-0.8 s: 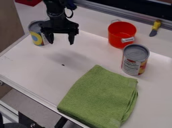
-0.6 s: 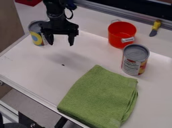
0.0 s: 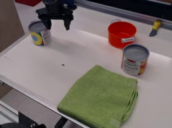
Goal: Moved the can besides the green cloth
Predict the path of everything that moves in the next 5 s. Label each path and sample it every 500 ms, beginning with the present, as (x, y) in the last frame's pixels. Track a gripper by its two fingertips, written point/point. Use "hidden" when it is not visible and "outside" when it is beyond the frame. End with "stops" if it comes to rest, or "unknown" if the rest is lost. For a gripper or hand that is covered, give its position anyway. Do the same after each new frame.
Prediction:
can with yellow ring label: (40, 33) (40, 33) (40, 33) (40, 33) (41, 38) (43, 44) (45, 52) (46, 62) (49, 70) (51, 74) (53, 74)
black robot gripper: (49, 29)/(67, 30) (44, 20)/(61, 22) (38, 19)/(55, 20) (35, 23)/(51, 24) (35, 30)/(53, 31) (35, 37)/(55, 38) (38, 45)/(58, 47) (40, 55)/(61, 56) (42, 63)/(64, 64) (45, 66)/(68, 68) (52, 56)/(72, 56)

